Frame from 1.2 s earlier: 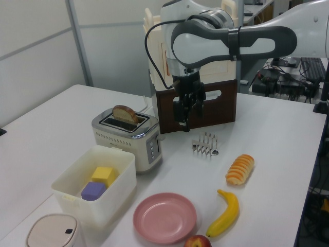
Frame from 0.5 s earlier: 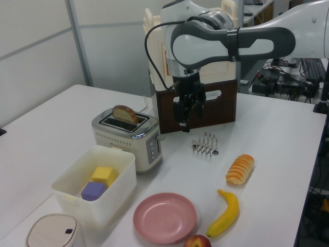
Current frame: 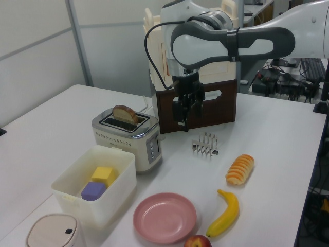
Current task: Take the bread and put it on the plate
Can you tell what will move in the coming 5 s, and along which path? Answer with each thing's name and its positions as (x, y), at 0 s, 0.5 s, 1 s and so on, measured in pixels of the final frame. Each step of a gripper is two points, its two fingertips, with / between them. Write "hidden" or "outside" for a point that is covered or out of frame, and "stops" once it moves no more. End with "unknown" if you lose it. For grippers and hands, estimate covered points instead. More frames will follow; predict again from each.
slice of bread: (126, 125) (126, 125) (126, 125) (126, 125) (126, 125) (126, 120) (125, 100) (132, 90) (148, 138) (152, 170) (158, 182)
gripper: (199, 116)/(185, 130) (187, 109)/(172, 122) (162, 95)/(146, 106) (148, 109)/(133, 121) (142, 106)/(128, 116) (131, 116)/(129, 117) (126, 82)/(123, 83) (137, 79)/(134, 80) (148, 123)/(147, 124) (151, 159)/(150, 161) (153, 167)/(152, 169)

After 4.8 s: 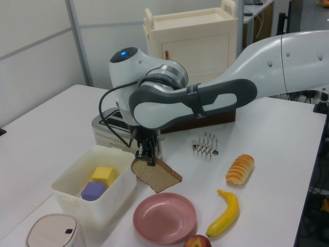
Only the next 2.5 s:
slice of bread: (156, 174) (160, 196) (149, 219) (148, 223) stops
gripper: (152, 162)/(152, 164) (156, 173)/(154, 180) (160, 162)/(153, 185) (162, 158)/(153, 181) (187, 109)/(170, 123) (193, 110)/(177, 123)

